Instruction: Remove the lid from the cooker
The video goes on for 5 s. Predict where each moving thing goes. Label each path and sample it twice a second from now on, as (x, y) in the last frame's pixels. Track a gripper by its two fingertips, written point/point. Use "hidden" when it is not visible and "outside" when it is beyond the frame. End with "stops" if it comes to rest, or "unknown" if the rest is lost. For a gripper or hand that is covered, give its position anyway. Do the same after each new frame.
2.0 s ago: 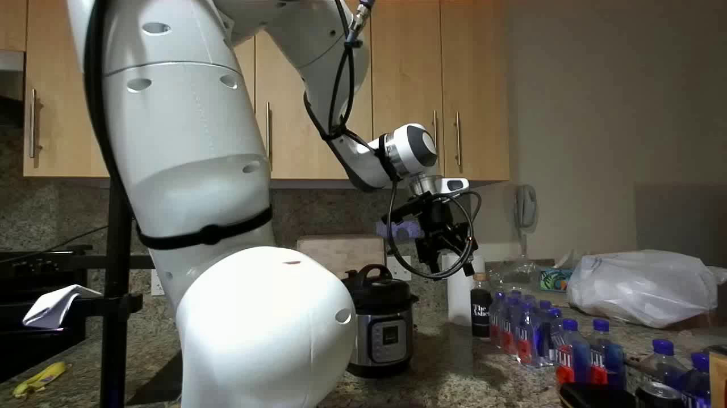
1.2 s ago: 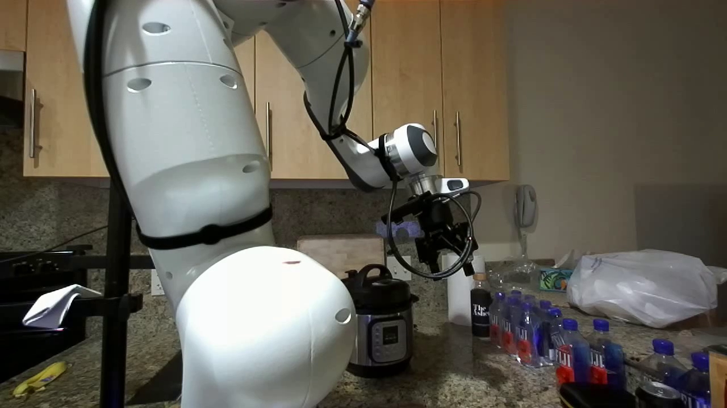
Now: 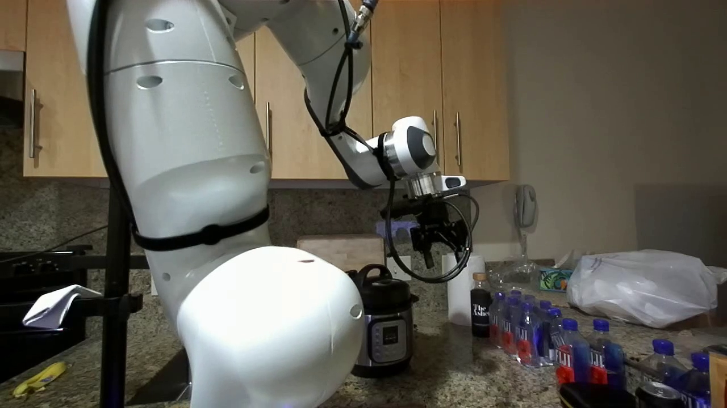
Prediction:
gripper: (462, 268)/(433, 268) (489, 231)/(455, 226) (501, 211)/(465, 206) (499, 218)/(463, 212) (460, 250)/(429, 237) (426, 255)/(400, 239) (423, 256)/(398, 240) (398, 269)/(376, 251) (385, 271)/(366, 253) (378, 277)/(361, 257) (372, 276)/(356, 256)

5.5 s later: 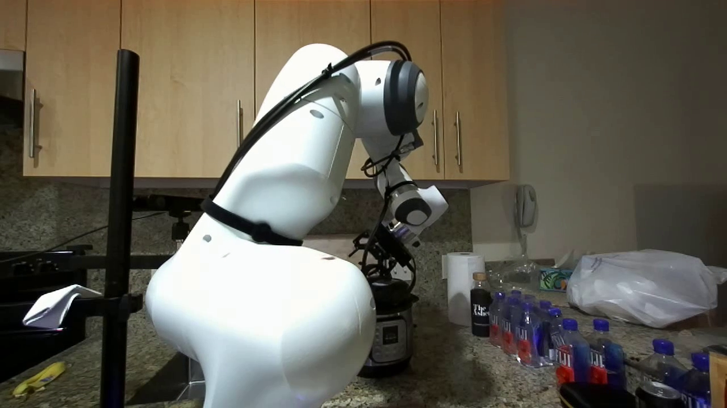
black cooker lid: (375, 290) (375, 290) (375, 290) (375, 287) (376, 282) (376, 276) (373, 277) (368, 276) (371, 270) (394, 273) (415, 282)
gripper: (367, 276)/(351, 257) (363, 276)/(355, 266) (361, 273)/(360, 271) (360, 268)/(359, 267) (364, 256)/(363, 255) (363, 257)/(362, 256) (360, 268)/(359, 267) (356, 262)/(355, 261) (357, 256)/(356, 255) (382, 256)/(381, 255) (400, 252)/(399, 251)

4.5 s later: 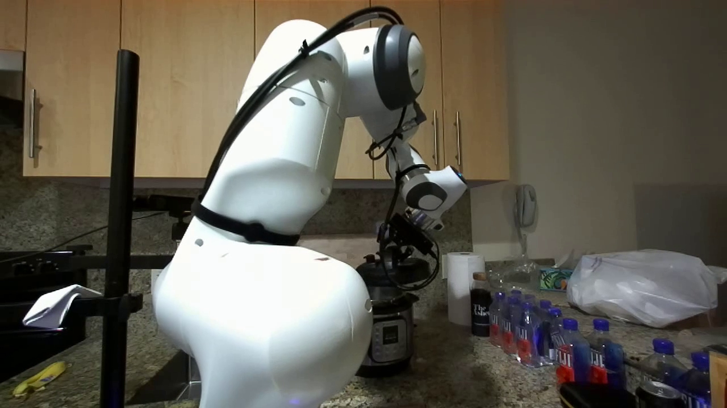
black cooker lid: (393, 272) (414, 282) (435, 292) (450, 300) (452, 306) (479, 322) (504, 351) (519, 387) hidden hidden hidden
gripper: (380, 257)/(379, 256) (399, 251)/(398, 250) (421, 273)/(420, 271) (432, 273)/(430, 271) (432, 278)/(431, 277) (458, 296)/(457, 294) (482, 312)/(480, 310) (492, 349)/(491, 347) (503, 387)/(502, 384) (506, 407)/(505, 405) outside/(517, 402)

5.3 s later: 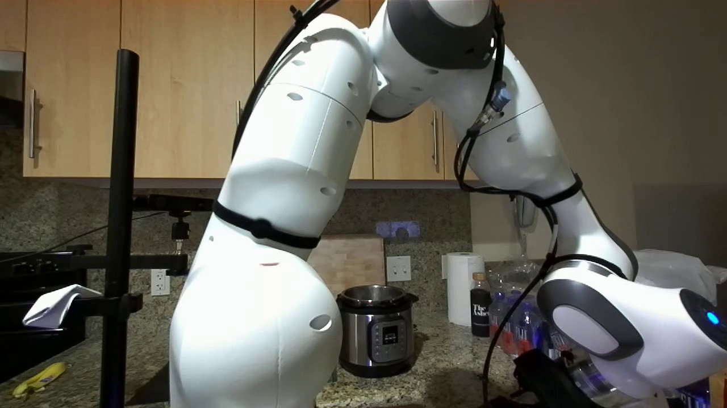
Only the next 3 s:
gripper: outside/(514, 398) outside/(514, 382) outside/(549, 395) (651, 391)/(582, 350) (609, 282)/(547, 270) (532, 283)/(485, 278) (523, 288)/(478, 282)

